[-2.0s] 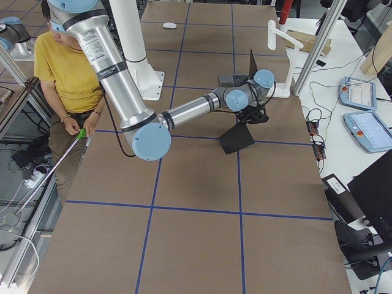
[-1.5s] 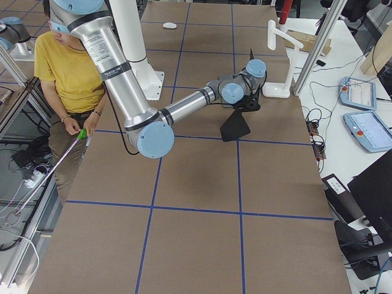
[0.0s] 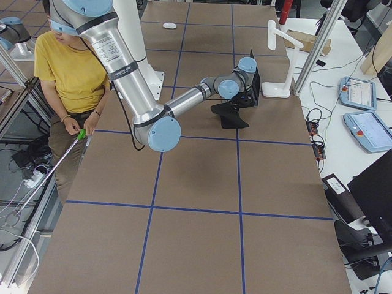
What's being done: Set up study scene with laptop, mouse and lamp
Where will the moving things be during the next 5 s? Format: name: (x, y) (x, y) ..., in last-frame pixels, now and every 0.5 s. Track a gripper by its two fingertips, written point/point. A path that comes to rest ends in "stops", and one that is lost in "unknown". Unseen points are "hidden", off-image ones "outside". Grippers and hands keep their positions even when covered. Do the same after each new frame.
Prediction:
robot's left gripper: (207, 1)/(205, 4) (207, 1)/(205, 4) (207, 1)/(205, 5) (206, 1)/(204, 5) (206, 1)/(204, 5) (208, 1)/(206, 5) (209, 0)/(207, 4) outside/(205, 4) (205, 2)/(201, 6) (198, 4)/(195, 8) (188, 4)/(185, 8)
robot's right gripper: (235, 111)/(235, 111) (244, 111)/(244, 111) (246, 108)/(246, 108) (245, 111)/(245, 111) (250, 112)/(237, 116) (247, 115)/(237, 123) (250, 123)/(246, 135) (253, 143)/(253, 159) (242, 165)/(247, 183) (222, 179)/(227, 198) (218, 182)/(222, 201)

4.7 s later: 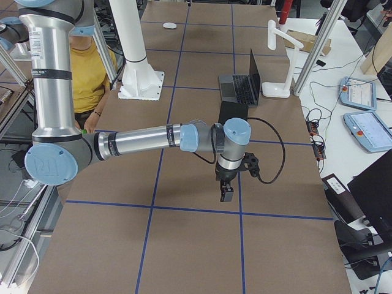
robot's left gripper: (193, 4)/(190, 8) (188, 7)/(185, 11) (185, 13)/(182, 18) (180, 16)/(178, 21) (176, 19)/(173, 24) (172, 20)/(169, 25) (171, 20)/(168, 26) (171, 21)/(168, 27) (171, 23)/(168, 29) (170, 24)/(167, 30) (169, 26)/(167, 30)

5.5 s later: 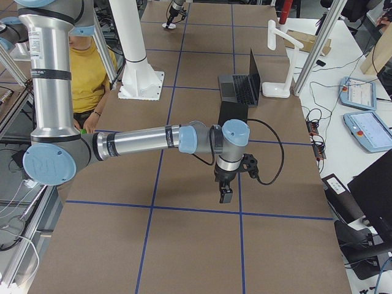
white computer mouse: (169, 26) (171, 30) (174, 34) (176, 38) (187, 49) (199, 63) (210, 78) (217, 88) (224, 98) (228, 106) (227, 113)
robot's left gripper: (168, 26)/(166, 30) (166, 28)/(165, 31) (166, 31)/(165, 34) (173, 39)/(172, 41) (184, 48)/(183, 51) (195, 61)/(195, 65) (206, 76)/(207, 81) (218, 92)/(220, 98) (224, 102)/(226, 107) (226, 106)/(228, 111) (223, 107)/(226, 114)

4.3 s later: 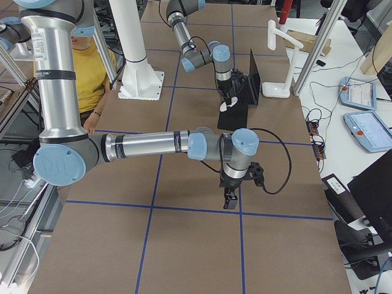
white computer mouse: (228, 104) (228, 111) (227, 115) stops
robot's left gripper: (226, 104)/(228, 110) (224, 107)/(226, 113) (223, 108)/(226, 114) (221, 107)/(225, 115) (218, 100)/(220, 108) (218, 76)/(217, 84) (220, 42)/(217, 49) (223, 14)/(218, 20) outside/(215, 0) outside outside
robot's right gripper: (222, 188)/(226, 207) (222, 188)/(226, 208) (222, 188)/(227, 208) (223, 188)/(227, 207) (224, 187)/(229, 207) (224, 189)/(229, 209) (222, 193)/(226, 213) (222, 195)/(226, 216) stops

